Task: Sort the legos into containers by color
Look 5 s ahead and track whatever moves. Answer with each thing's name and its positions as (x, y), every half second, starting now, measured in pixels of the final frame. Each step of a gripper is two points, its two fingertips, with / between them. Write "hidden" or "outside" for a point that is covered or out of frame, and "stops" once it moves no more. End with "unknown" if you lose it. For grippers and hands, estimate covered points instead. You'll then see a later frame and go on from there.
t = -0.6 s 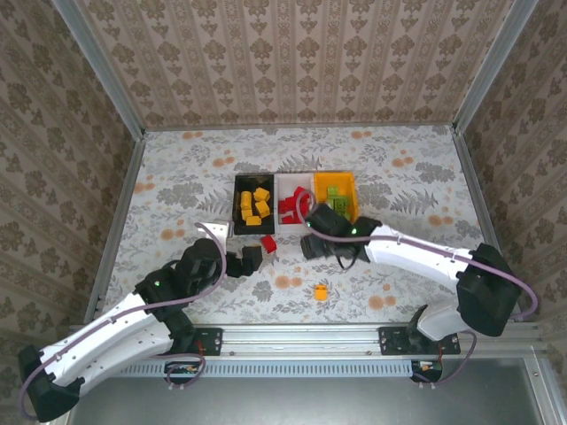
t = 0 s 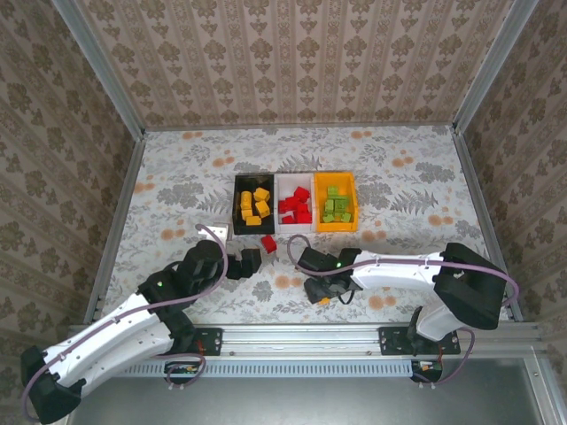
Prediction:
yellow lego brick: (322, 297) hidden hidden hidden hidden hidden (255, 201) stops
robot's left gripper: (226, 247)/(256, 250) (225, 249)/(255, 251) (220, 251)/(250, 253) (216, 254)/(246, 255) (212, 253)/(242, 254) (210, 253)/(240, 253) (210, 253)/(240, 254) (210, 253)/(241, 253) (212, 252)/(242, 253) (206, 237)/(239, 235) (165, 199)/(198, 193)
robot's right gripper: (314, 292)/(334, 284) (317, 296)/(326, 292) (275, 232)/(284, 229) (247, 198)/(262, 193) (250, 222)/(272, 212) (259, 253)/(279, 242) (261, 247)/(276, 239) (269, 224)/(278, 220) (283, 187)/(300, 184) (298, 179)/(329, 176) (340, 192)/(374, 195)

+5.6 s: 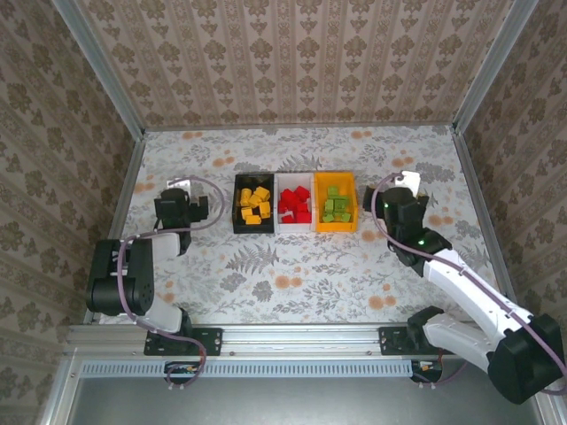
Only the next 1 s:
robot's right gripper: (375, 188)/(410, 194) (392, 195)/(424, 199) (385, 197)/(416, 200)

